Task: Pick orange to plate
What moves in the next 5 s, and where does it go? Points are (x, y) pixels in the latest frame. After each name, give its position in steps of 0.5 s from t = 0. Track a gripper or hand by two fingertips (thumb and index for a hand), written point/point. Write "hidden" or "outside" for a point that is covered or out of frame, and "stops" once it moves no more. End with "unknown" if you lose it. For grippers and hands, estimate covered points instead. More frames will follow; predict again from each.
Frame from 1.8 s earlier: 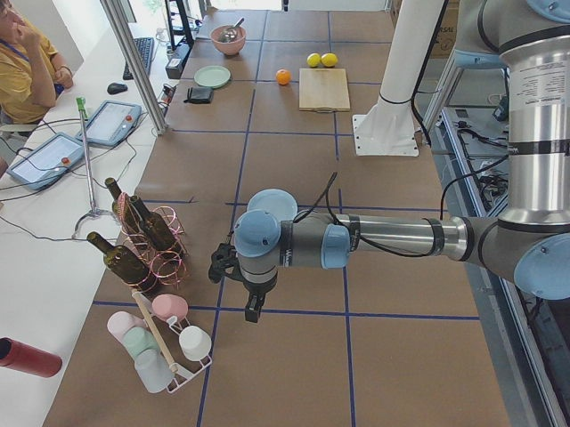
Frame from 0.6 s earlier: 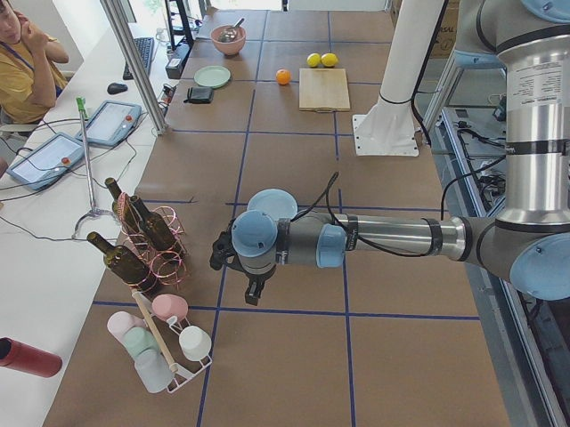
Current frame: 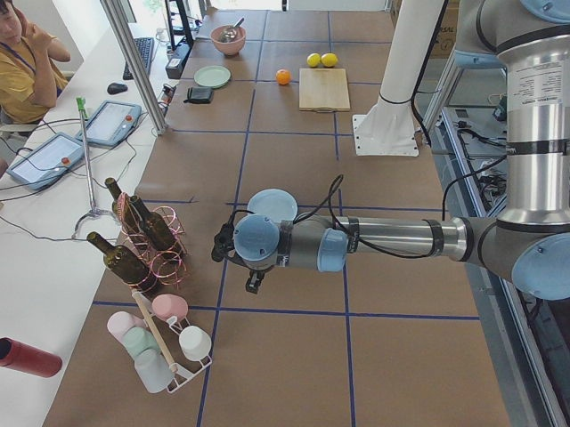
light blue plate: (272, 210) (272, 210) (272, 210) (272, 210) (272, 210) (271, 205) (269, 183) (267, 161) (265, 142) (272, 138) (279, 134)
hand on the right: (24, 22)/(16, 12) (24, 24)/(17, 13) (25, 25)/(18, 15) (25, 25)/(17, 14) (25, 25)/(17, 14) (25, 25)/(17, 15) (26, 26)/(18, 16) (26, 27)/(19, 17) (28, 30)/(22, 21) (35, 45)/(32, 44) (42, 61)/(41, 66)
robot's left gripper: (257, 281)/(268, 250) (250, 274)/(261, 245) (253, 250)/(259, 225) (258, 235)/(261, 213) (268, 235)/(270, 216) (272, 235)/(274, 220) (273, 231)/(274, 226) (268, 209)/(268, 208) (270, 156)/(270, 155) (284, 142)/(283, 141) (287, 143)/(287, 142)
robot's right gripper: (286, 11)/(285, 5) (285, 12)/(284, 5) (285, 16)/(284, 10) (285, 17)/(283, 11) (286, 18)/(284, 13) (286, 18)/(284, 13) (286, 18)/(284, 13) (285, 18)/(283, 13) (285, 19)/(282, 13) (285, 21)/(281, 17) (286, 23)/(282, 18)

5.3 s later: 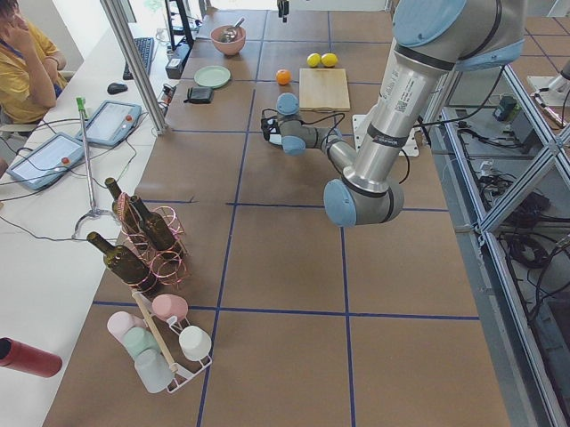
orange: (283, 77) (283, 77) (283, 77) (283, 77) (283, 77) (283, 77) (283, 77) (283, 78) (283, 78) (283, 85) (284, 97)
hand on the left: (11, 32)/(11, 22) (12, 30)/(12, 21) (13, 29)/(13, 20) (13, 29)/(12, 21) (13, 29)/(11, 22) (17, 31)/(17, 23) (23, 32)/(26, 24) (24, 32)/(25, 23) (21, 29)/(18, 21) (18, 28)/(14, 19) (15, 28)/(13, 19)
robot's left gripper: (288, 144)/(287, 142) (286, 146)/(284, 134) (278, 161)/(278, 147) (273, 177)/(275, 163) (272, 182)/(274, 164) (271, 184)/(274, 162) (271, 183)/(274, 162) (271, 182)/(274, 161) stops
robot's right gripper: (286, 23)/(282, 18) (284, 31)/(283, 27) (282, 47)/(281, 41) (282, 71)/(282, 63) (283, 76)/(284, 66) (284, 77)/(284, 67) (284, 79)/(284, 69) (285, 81)/(285, 71) (283, 84)/(283, 74) (282, 82)/(282, 74) (281, 90)/(281, 82)

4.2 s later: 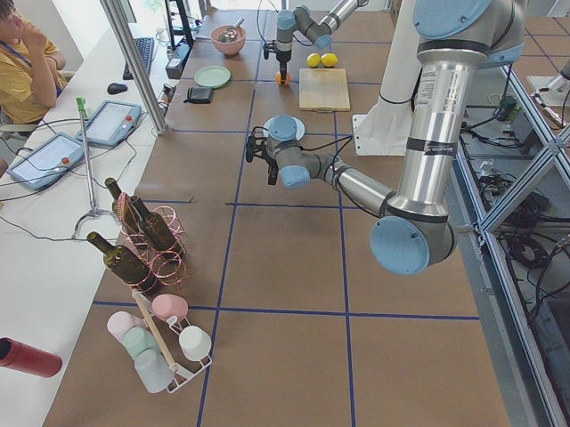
orange: (283, 78) (284, 91) (284, 103) (284, 109) hidden hidden hidden hidden hidden (282, 127) (282, 127)
hand on the left: (20, 28)/(14, 20) (17, 28)/(13, 19) (14, 28)/(12, 19) (20, 32)/(19, 23) (36, 43)/(35, 34) (52, 53)/(52, 44) (80, 70)/(89, 67) (85, 73)/(96, 71) stops
robot's left gripper: (271, 181)/(274, 160) (271, 179)/(274, 158) (272, 179)/(275, 158) (272, 180)/(275, 159) (272, 180)/(275, 158) (272, 180)/(275, 159) (272, 180)/(275, 159) (272, 180)/(275, 158) (268, 190)/(274, 169) (238, 227)/(252, 207) (219, 261)/(236, 235)
robot's right gripper: (283, 84)/(282, 75) (281, 83)/(280, 75) (285, 99)/(285, 91) (281, 129)/(281, 120) (282, 134)/(283, 125) (281, 133)/(282, 123) (282, 133)/(283, 124) (281, 128)/(282, 117) (278, 88)/(279, 79) (270, 50)/(270, 42) (267, 22)/(264, 14)

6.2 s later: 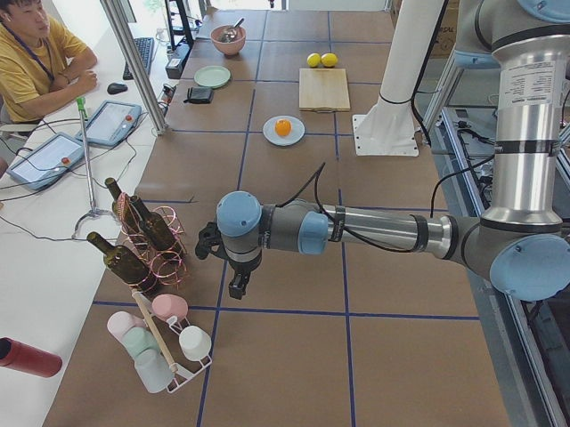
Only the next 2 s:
robot's left gripper: (242, 292)/(254, 262) (246, 296)/(257, 266) (251, 299)/(259, 269) (254, 300)/(261, 269) (256, 301)/(267, 271)

